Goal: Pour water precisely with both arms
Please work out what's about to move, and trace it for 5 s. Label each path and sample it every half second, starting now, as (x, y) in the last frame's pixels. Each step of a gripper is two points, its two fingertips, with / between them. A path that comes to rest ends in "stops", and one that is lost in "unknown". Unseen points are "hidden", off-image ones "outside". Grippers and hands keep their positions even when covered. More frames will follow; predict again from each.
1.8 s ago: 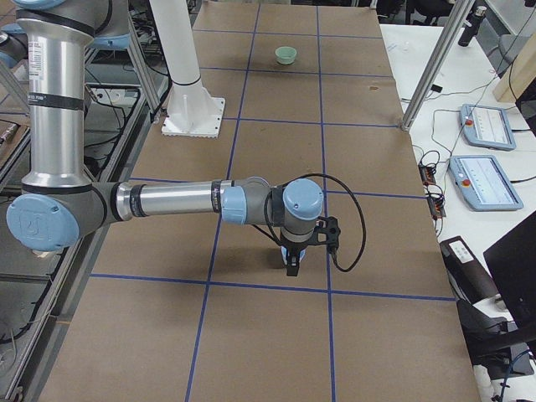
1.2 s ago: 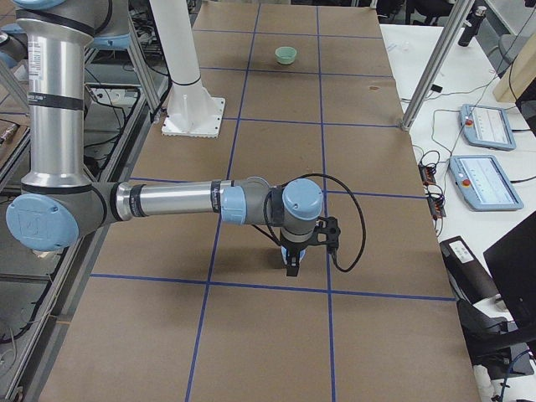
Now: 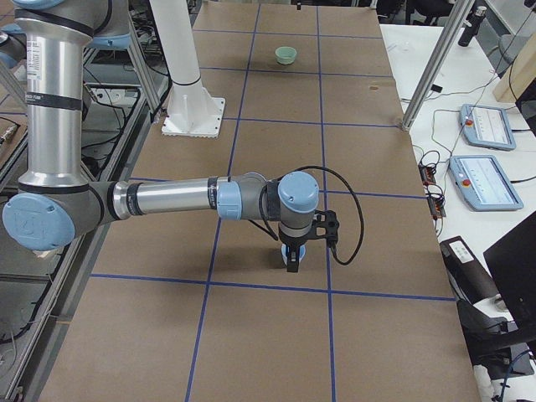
light green bowl: (286, 55) (286, 55) (286, 55) (286, 55) (286, 55) (289, 55) (297, 54) (306, 54) (309, 77) (306, 104) (301, 118)
robot's left gripper: (300, 4)/(301, 9) (295, 23)/(296, 29) (289, 37)/(290, 43) (287, 43)/(288, 49) (287, 47)/(288, 52) (287, 49)/(287, 51) (287, 47)/(287, 47) (304, 41)/(304, 41) (308, 68)/(309, 68) (302, 100)/(302, 101) (299, 110)/(299, 110)

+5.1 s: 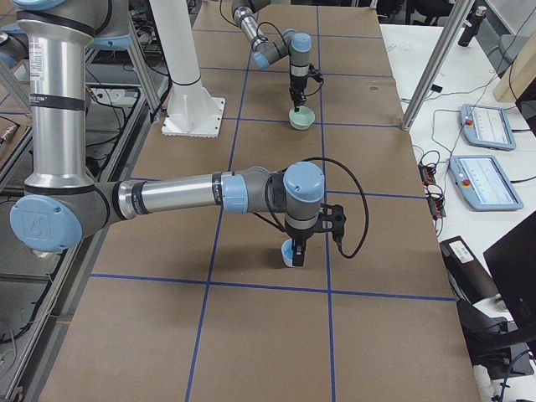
robot's left gripper: (299, 110)/(299, 110) (298, 102)/(304, 109) (306, 70)/(313, 79) (306, 61)/(312, 70) (306, 59)/(312, 68) (306, 59)/(312, 68) (306, 59)/(312, 68) (306, 59)/(312, 67) (305, 54)/(309, 64) (303, 36)/(302, 47) (303, 33)/(302, 44)
robot's right gripper: (299, 232)/(298, 261) (298, 232)/(297, 261) (288, 225)/(291, 251) (276, 207)/(280, 229) (277, 217)/(274, 239) (279, 239)/(271, 262) (286, 228)/(276, 248) (284, 224)/(273, 242) (283, 229)/(272, 246) (285, 233)/(274, 250) (287, 236)/(277, 253)

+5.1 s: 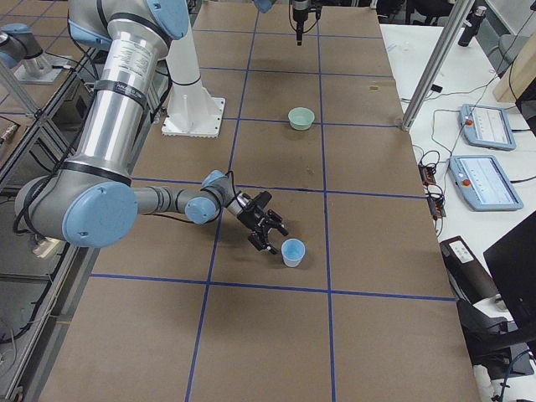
robot's right gripper: (287, 237)/(277, 253) (290, 240)/(280, 257) (291, 244)/(281, 261) (292, 245)/(282, 262) (293, 246)/(283, 263) (295, 250)/(285, 266) (297, 253)/(286, 269) (299, 254)/(288, 271) (300, 257)/(289, 273) (302, 256)/(290, 273) (304, 256)/(293, 272)

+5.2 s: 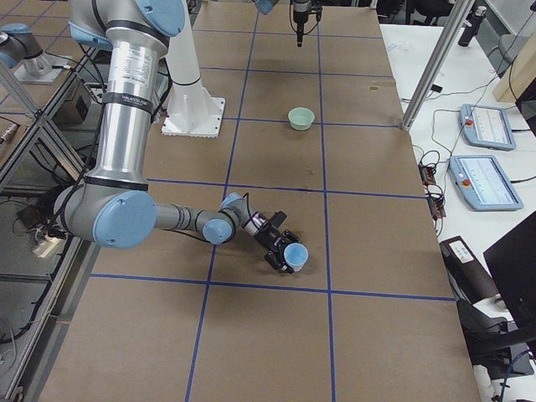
light blue cup: (296, 256) (298, 258) (300, 259) (308, 250) (317, 239) (323, 203) (323, 163) (317, 136) (309, 117) (300, 112) (293, 110)
robot's left gripper: (303, 34)/(302, 45) (303, 34)/(302, 45) (303, 34)/(302, 45) (303, 34)/(302, 45) (303, 34)/(302, 45) (303, 34)/(302, 45) (303, 34)/(302, 45) (303, 34)/(302, 45) (303, 35)/(302, 45) (305, 29)/(304, 40) (308, 20)/(306, 31)
robot's right gripper: (304, 256)/(294, 273) (305, 259)/(294, 275) (307, 263)/(299, 276) (313, 259)/(305, 272) (321, 242)/(318, 257) (324, 202)/(326, 216) (323, 159)/(328, 174) (317, 136)/(325, 148) (301, 118)/(311, 128) (287, 114)/(298, 123) (285, 111)/(297, 119)

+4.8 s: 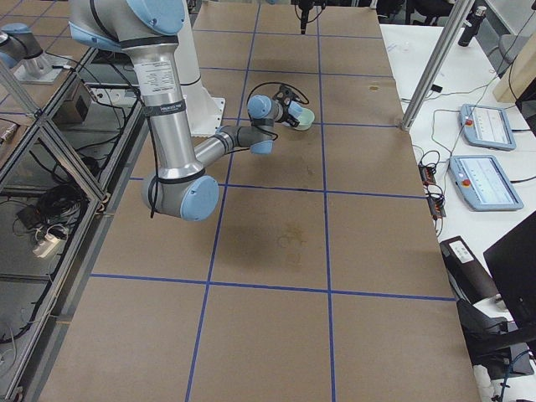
light blue cup: (294, 110) (291, 109) (288, 109) (287, 111) (285, 114) stops

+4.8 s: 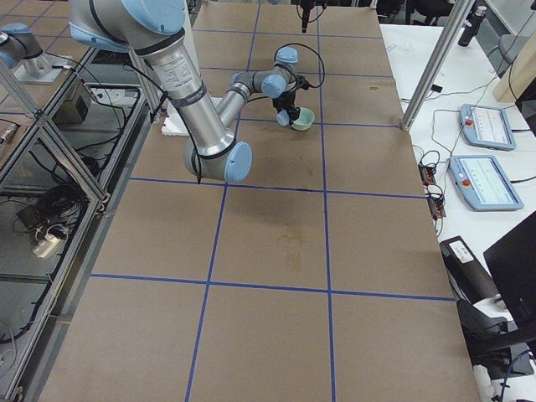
light blue cup: (286, 116) (289, 115) (295, 125) (304, 140) (313, 156) (315, 182) (311, 193) (308, 203) (302, 212) (295, 218) (288, 224)
robot's right gripper: (280, 118)/(290, 125) (283, 116)/(293, 123) (289, 113)/(300, 120) (299, 121)/(307, 131) (311, 157)/(314, 169) (323, 207)/(320, 221) (328, 227)/(321, 242) (321, 217)/(313, 231) (307, 209)/(299, 222) (300, 215)/(291, 228) (296, 227)/(286, 239)

